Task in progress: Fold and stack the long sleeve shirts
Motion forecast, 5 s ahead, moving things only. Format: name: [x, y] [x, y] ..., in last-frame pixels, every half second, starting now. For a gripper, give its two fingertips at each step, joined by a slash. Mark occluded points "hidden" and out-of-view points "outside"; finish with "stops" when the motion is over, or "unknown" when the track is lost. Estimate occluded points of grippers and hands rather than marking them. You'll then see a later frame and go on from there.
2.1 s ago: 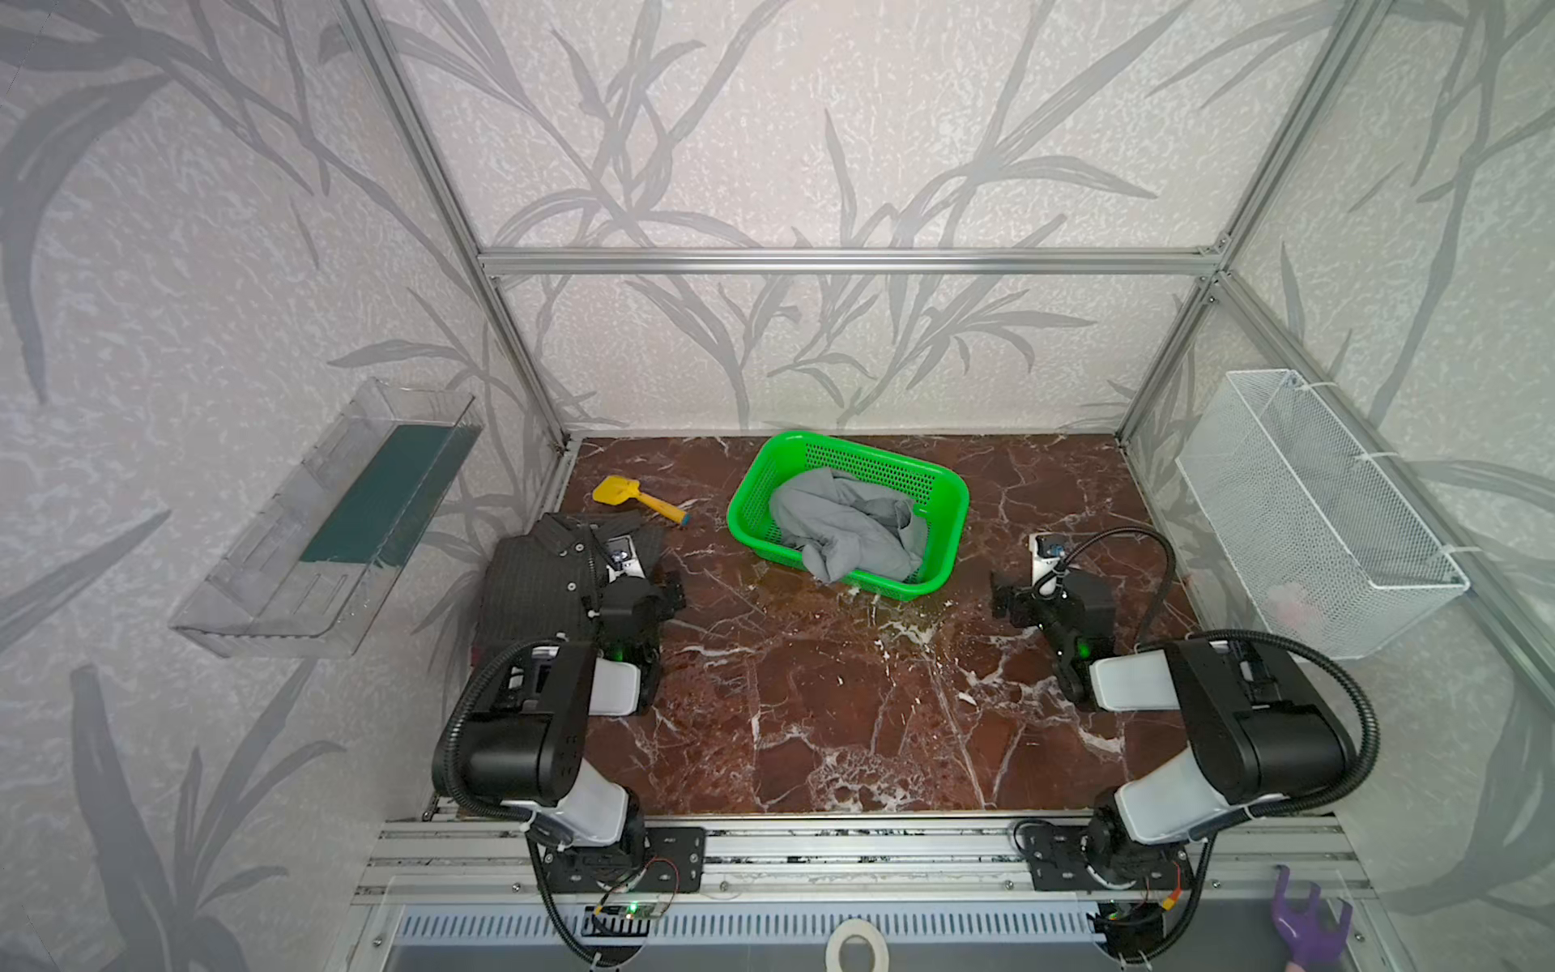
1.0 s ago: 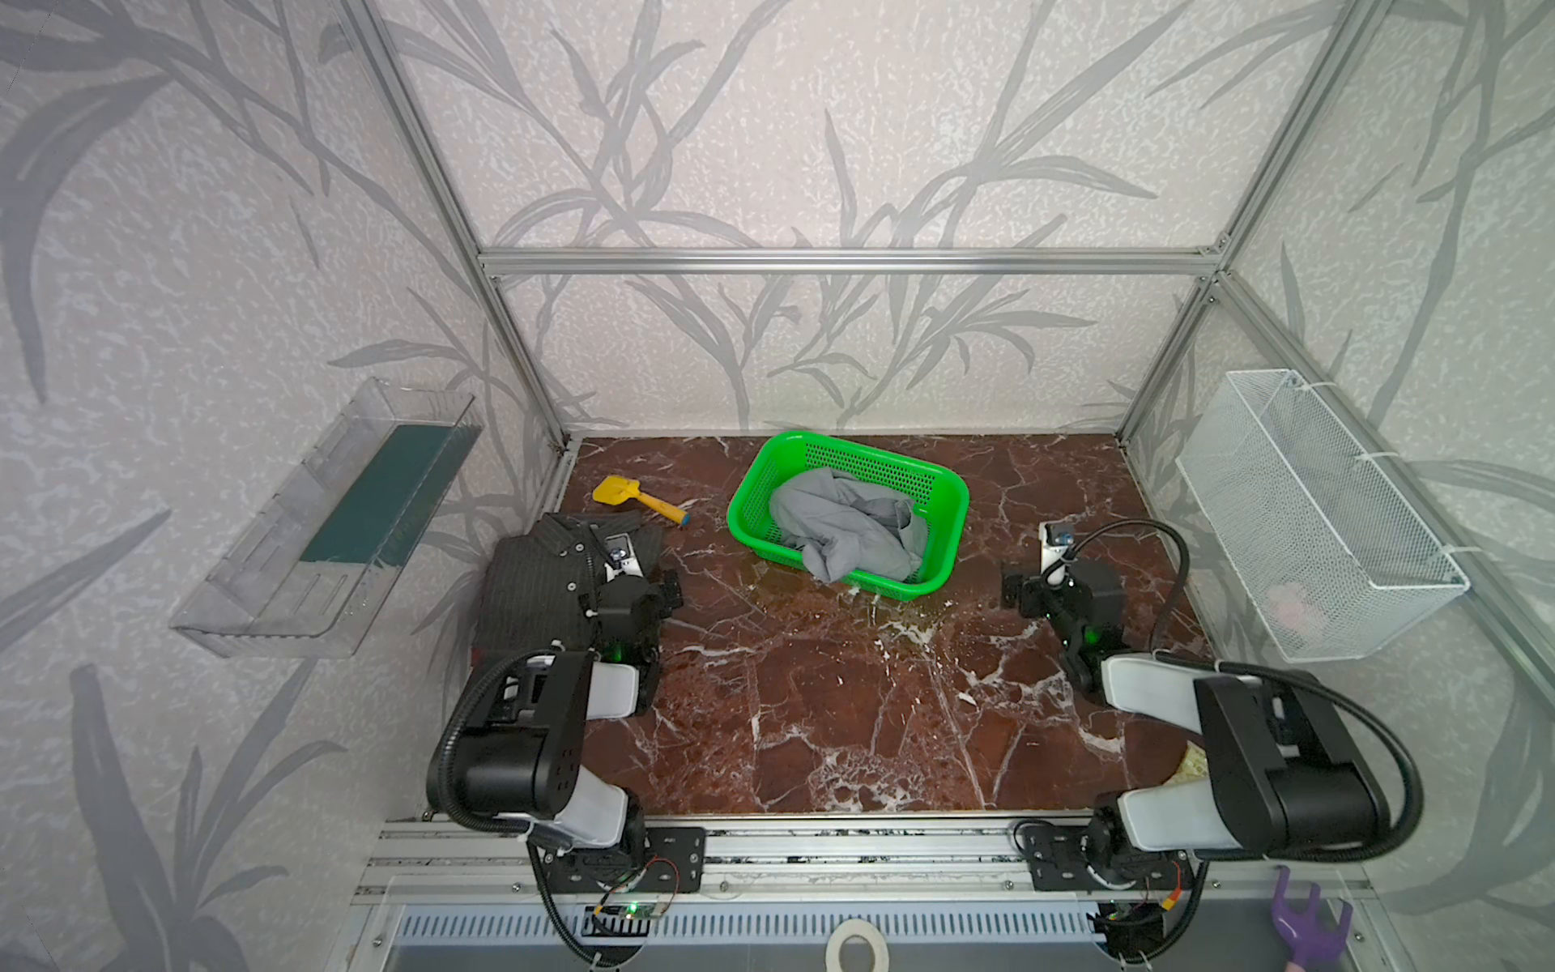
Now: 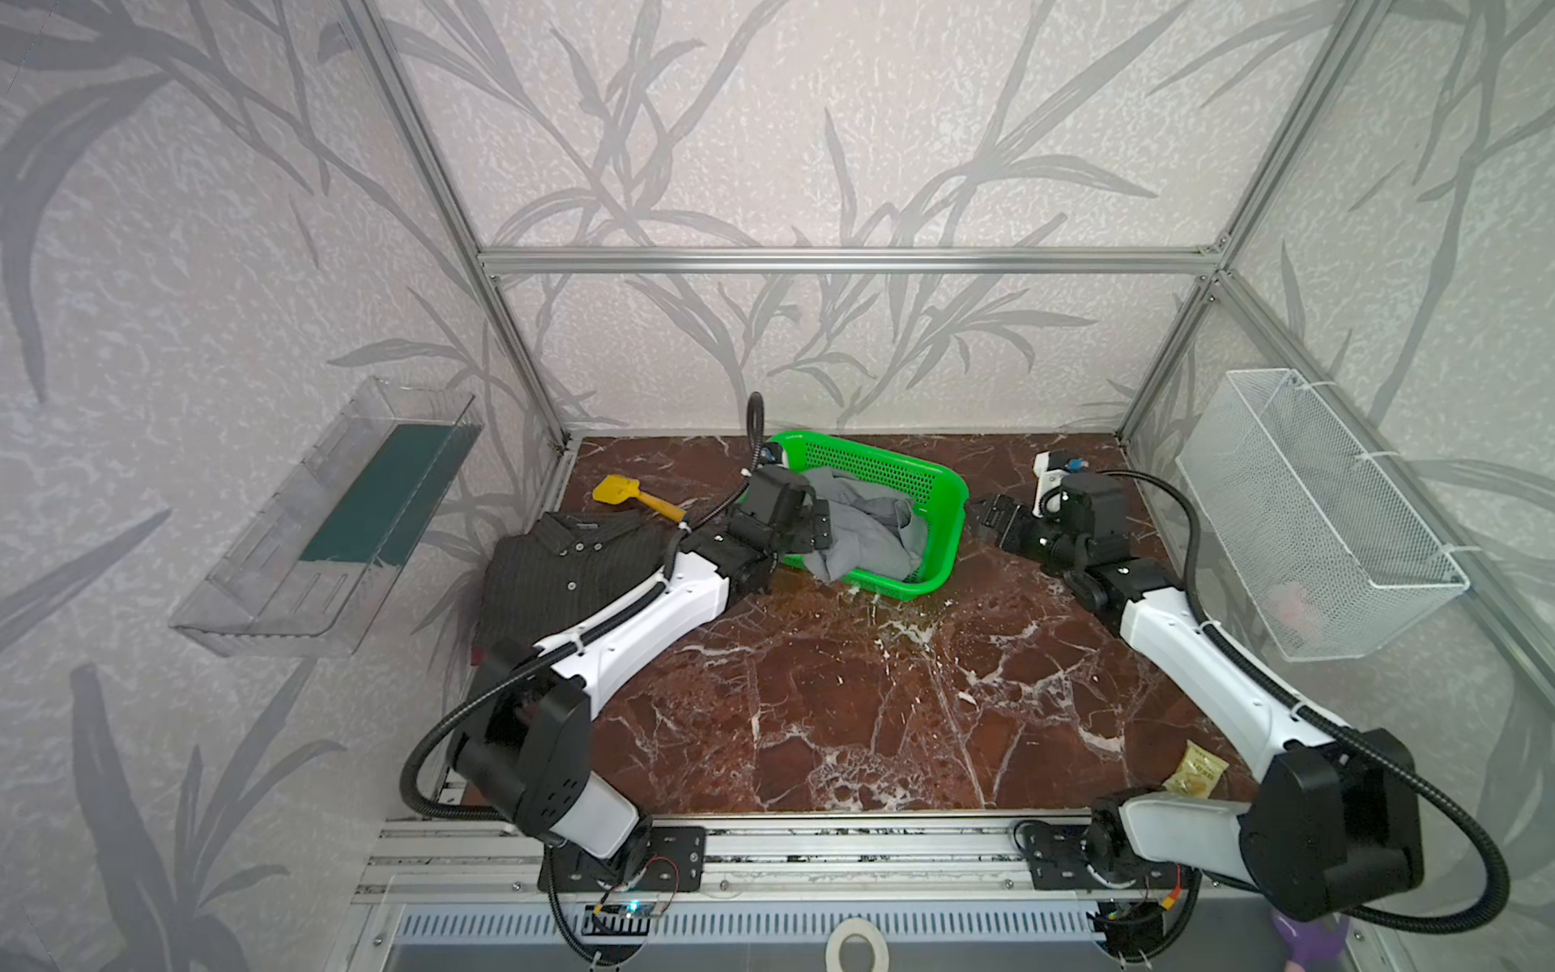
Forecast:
light grey long sleeve shirt: [845, 525] [847, 525] [845, 502] [790, 421] [685, 483] [706, 529] [760, 570] [771, 578] [773, 578] [771, 581] [793, 592]
green plastic basket: [848, 513] [848, 513] [847, 514] [867, 518] [975, 508] [1033, 505] [1079, 505] stops
robot's left gripper: [756, 513]/[817, 510] [802, 528]/[843, 532] [828, 480]/[829, 480] [698, 277]/[699, 276] [598, 282]/[599, 282] [738, 410]/[739, 410] [793, 451]/[793, 451] [809, 448]/[810, 448] [816, 456]/[817, 456] [818, 469]/[819, 469] [760, 503]/[795, 494]
robot's right gripper: [966, 504]/[1014, 522] [936, 513]/[983, 529] [927, 529]/[959, 543] [951, 542]/[957, 546] [1045, 568]/[1050, 575] [1116, 579]/[1120, 587] [1129, 575]/[1139, 599] [1091, 537]/[1118, 585] [948, 543]/[985, 566] [862, 576]/[899, 578] [913, 535]/[915, 535]

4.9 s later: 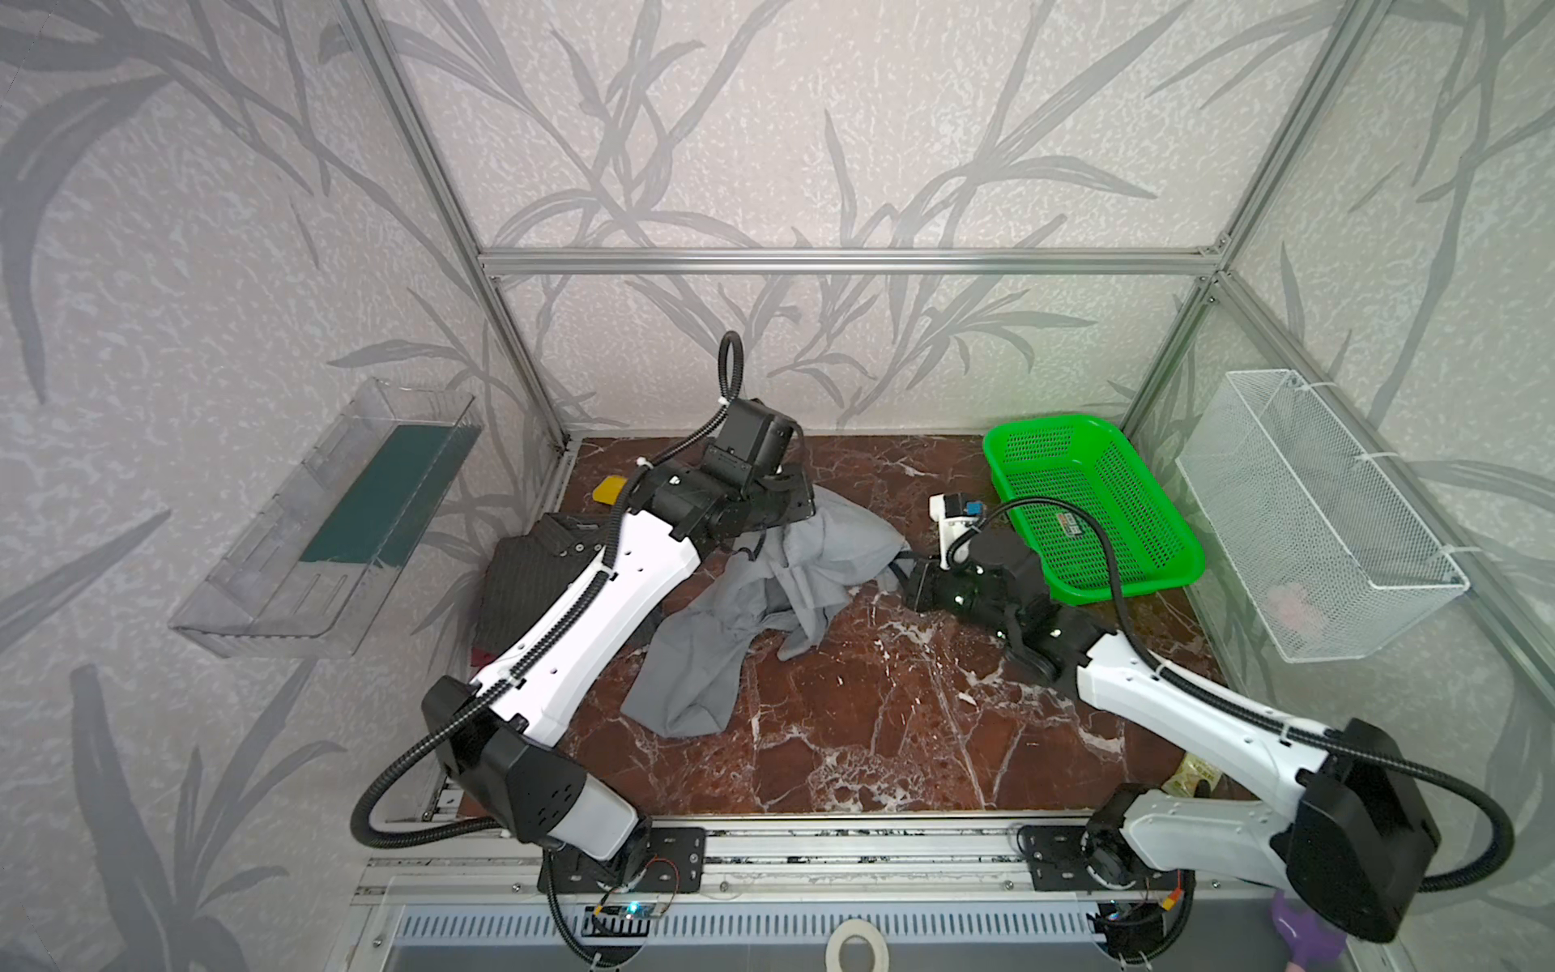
light grey long sleeve shirt: [765, 590] [904, 598] [899, 605] [899, 605] [899, 605] [898, 596] [917, 580] [939, 567] [962, 544] [980, 531] [994, 528]
robot's left gripper: [785, 496]/[805, 491] [742, 568]/[794, 563] [748, 636]/[800, 636] [743, 644]/[794, 645] [741, 645]/[780, 646] [731, 629]/[773, 631] [781, 597]/[834, 611] [790, 571]/[845, 603] [858, 616]/[903, 670] [897, 624]/[945, 673] [907, 629]/[954, 668]
robot's right gripper: [891, 555]/[893, 555] [1003, 495]/[1005, 495] [997, 531]/[1042, 548] [948, 628]/[998, 625] [960, 637]/[985, 635] [953, 558]/[955, 557] [974, 383]/[976, 383] [1023, 320]/[1024, 321] [1030, 320]/[1031, 321] [1044, 325]/[1045, 326] [1060, 321]/[1060, 322]

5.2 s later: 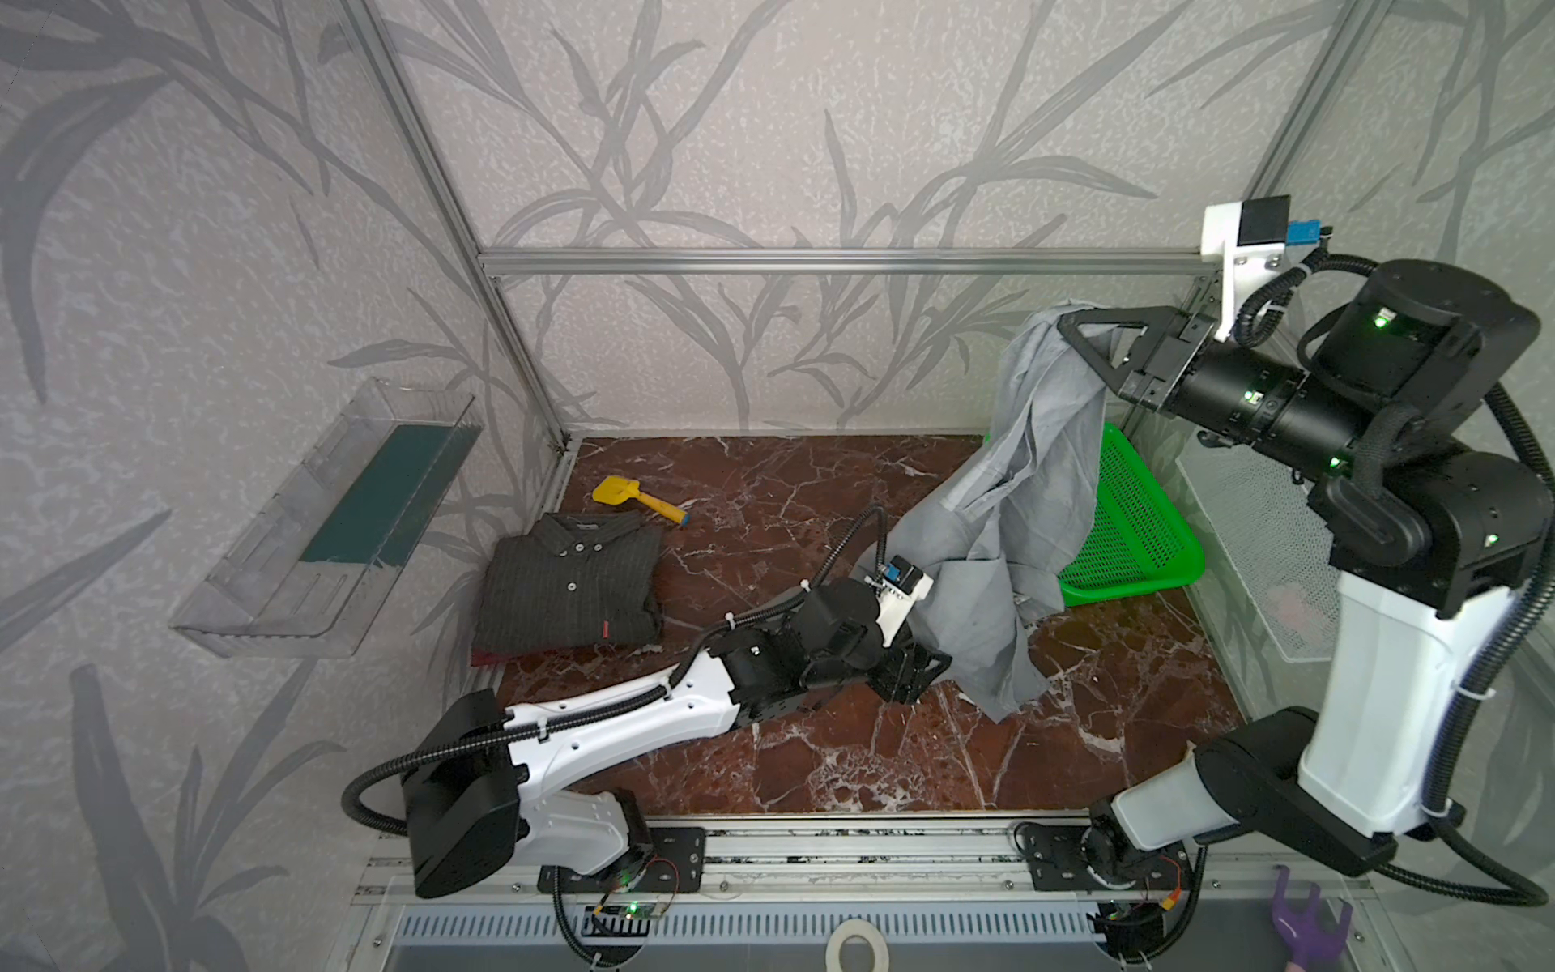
light grey long sleeve shirt: [999, 527] [963, 520] [895, 502] [846, 540] [798, 580] [771, 582] [756, 588] [756, 588] [758, 588] [831, 488] [882, 391]
robot's left gripper: [915, 635]/[949, 662] [827, 543]/[828, 543] [647, 391]/[648, 391] [643, 412]/[645, 412] [669, 410]/[670, 410] [672, 416]/[673, 416] [689, 422]/[690, 422] [691, 425]/[692, 425] [689, 421]/[690, 421] [692, 297]/[693, 297] [728, 188]/[729, 188]
robot's right gripper: [1062, 319]/[1063, 320] [1093, 316]/[1095, 317] [1184, 256]/[1186, 257] [996, 474]/[997, 474] [952, 512]/[953, 512] [947, 561]/[977, 575] [863, 658]/[893, 664] [836, 675]/[862, 682] [849, 657]/[851, 657] [967, 401]/[969, 401] [991, 221]/[993, 221]

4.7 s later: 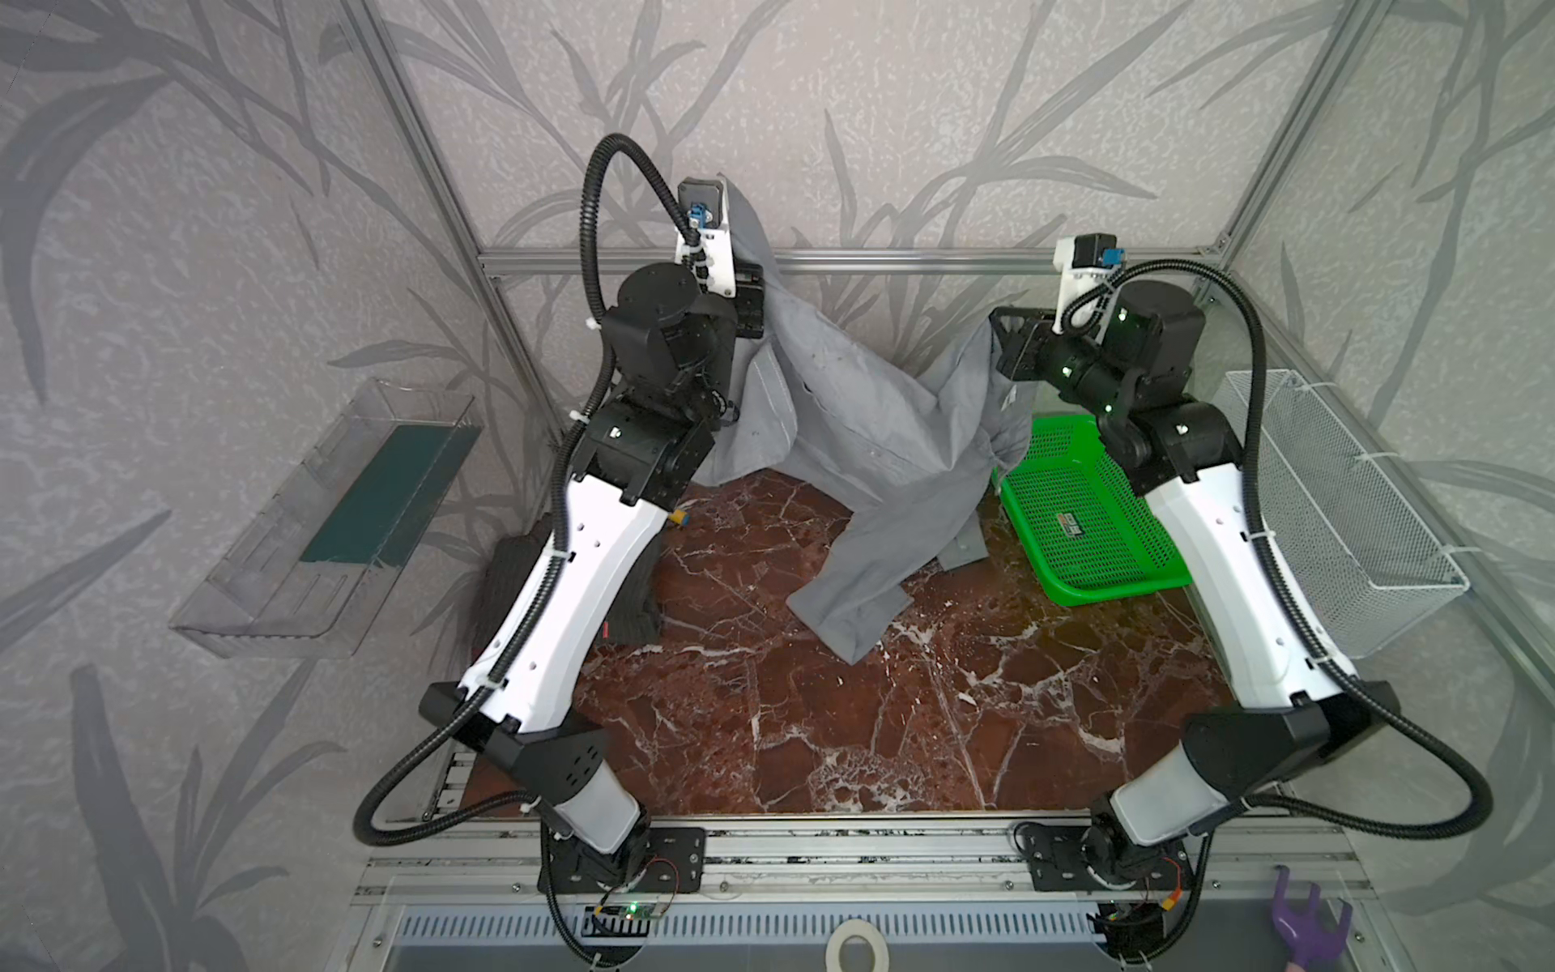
light grey long sleeve shirt: [867, 437] [894, 350] [870, 459] [879, 578] [894, 628] [892, 634] [892, 637] [889, 627] [875, 587] [870, 571] [870, 571]
robot's left gripper: [718, 233]/[719, 233] [694, 176]/[695, 176] [690, 408]/[690, 408] [740, 561]/[744, 562] [681, 597]/[722, 604] [707, 583]/[759, 593] [745, 658]/[783, 658] [740, 661]/[772, 650] [738, 583]/[767, 567] [712, 515]/[756, 496] [687, 557]/[736, 538]
robot's right gripper: [991, 312]/[992, 312] [1019, 194]/[1021, 194] [1029, 361]/[1031, 361] [1017, 540]/[1018, 540] [1016, 659]/[1036, 661] [1025, 678]/[1067, 686] [1001, 708]/[1034, 716] [981, 700]/[1012, 710] [956, 636]/[988, 648] [962, 591]/[1008, 603] [942, 478]/[984, 489]

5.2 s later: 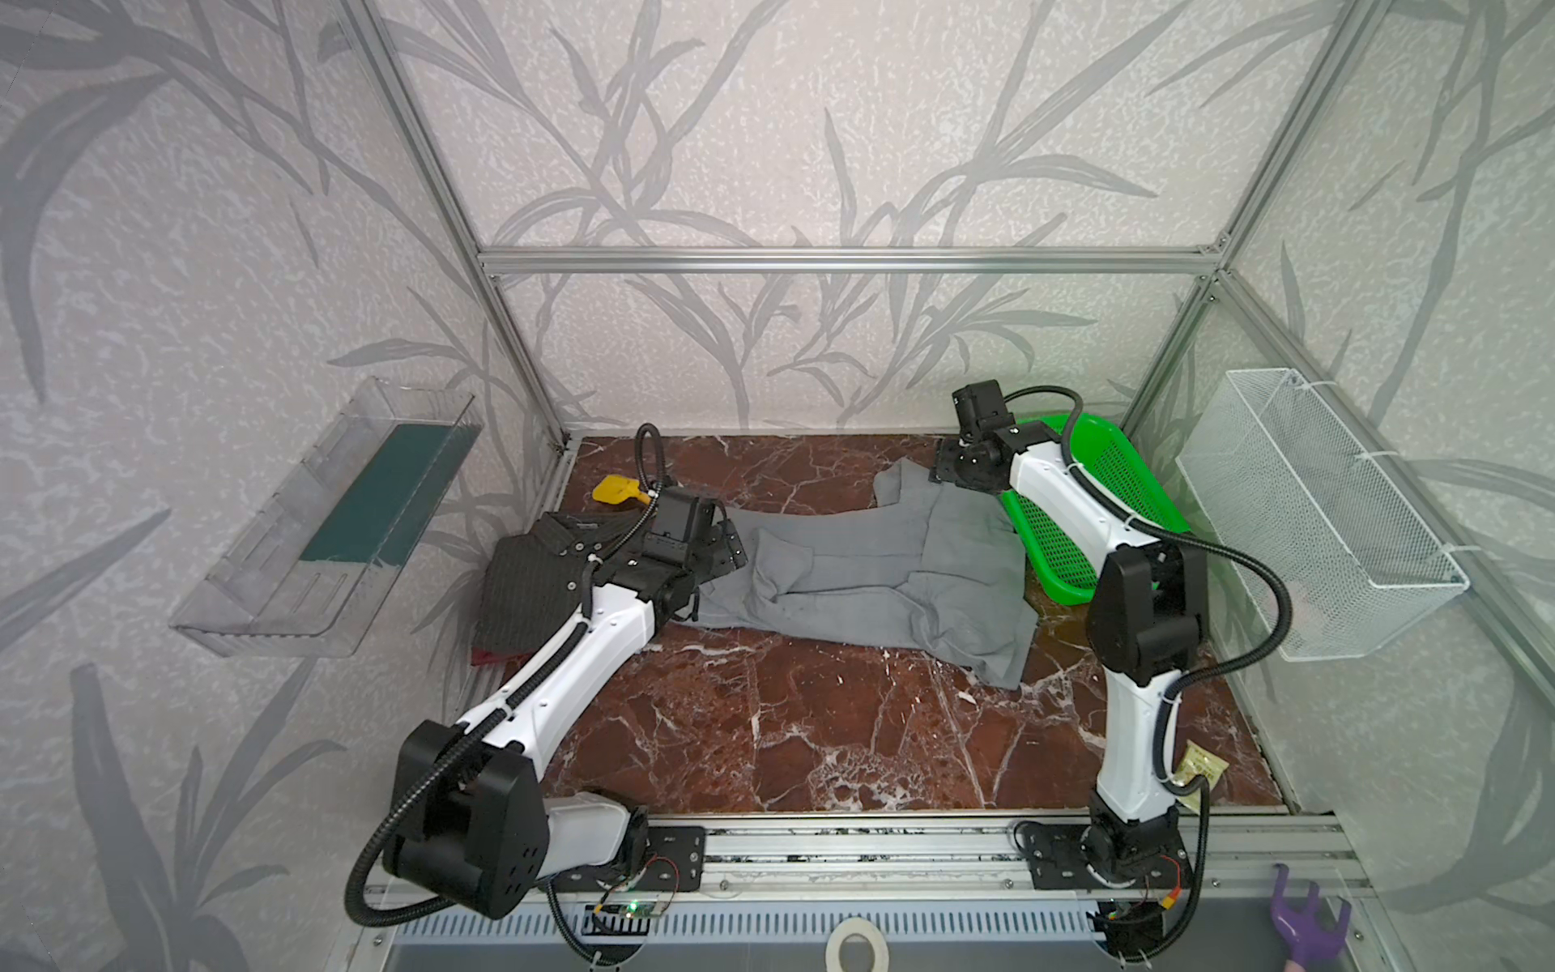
light grey long sleeve shirt: [870, 571] [870, 571] [870, 571] [870, 571] [870, 571] [870, 571] [869, 571] [868, 571] [870, 575] [884, 595] [889, 603]
robot's left gripper: [683, 559]/[732, 541] [684, 562]/[733, 545] [685, 562]/[734, 544] [684, 561]/[732, 543] [682, 560]/[731, 543] [681, 560]/[730, 543] [680, 559]/[729, 542] [676, 557]/[725, 539] [674, 574]/[719, 554] [661, 587]/[705, 562] [722, 527]/[767, 512]
robot's right gripper: [935, 468]/[974, 476] [934, 471]/[964, 473] [951, 483]/[960, 483] [963, 471]/[983, 472] [931, 483]/[964, 483] [951, 480]/[960, 480] [966, 473]/[968, 473] [986, 551]/[988, 551] [975, 699]/[977, 698] [980, 832]/[982, 830] [998, 841]/[1000, 840]

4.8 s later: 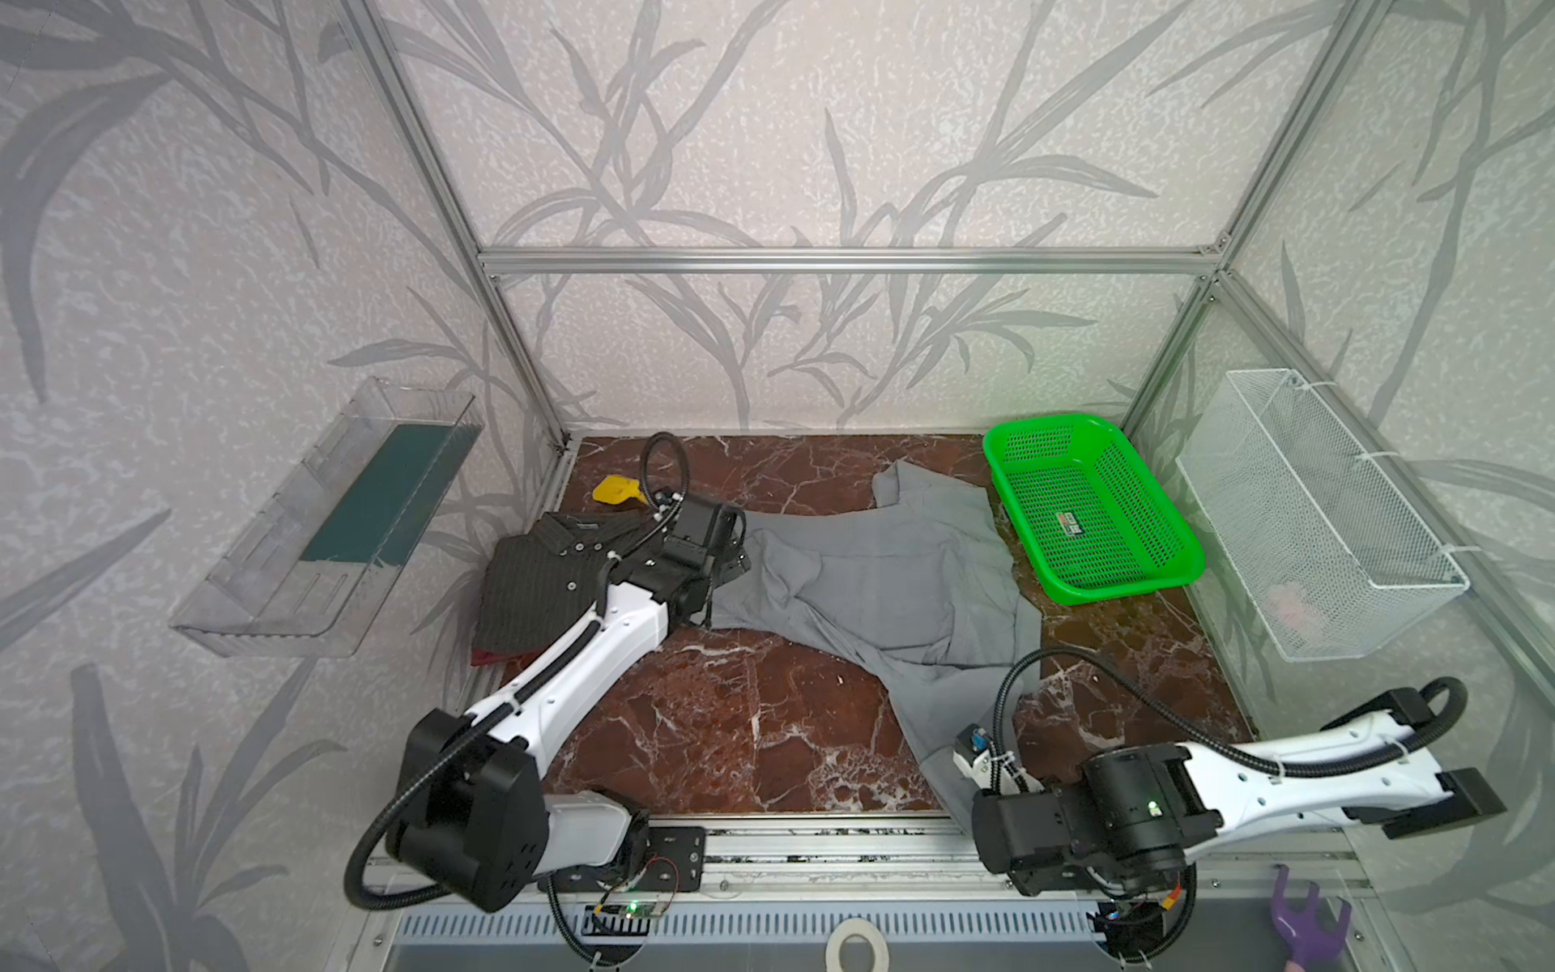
light grey long sleeve shirt: [889, 603] [889, 603] [889, 603] [888, 602] [886, 601] [877, 607] [861, 640] [860, 655] [865, 643] [874, 621] [877, 600]
robot's left gripper: [685, 570]/[729, 547] [780, 527]/[824, 530] [782, 550]/[821, 562] [789, 560]/[816, 569] [789, 541]/[790, 541] [699, 608]/[699, 607] [655, 669]/[676, 657] [690, 619]/[723, 610] [725, 632]/[756, 625] [751, 612]/[781, 603] [762, 560]/[791, 550]
robot's right gripper: [1002, 841]/[1004, 839] [997, 831]/[999, 829] [1001, 816]/[1003, 814] [1001, 812]/[1003, 810] [999, 804]/[1001, 802] [1004, 791]/[1006, 789] [997, 792]/[1021, 765] [957, 654]/[993, 652] [931, 616]/[970, 624] [939, 568]/[976, 579] [926, 520]/[966, 530]

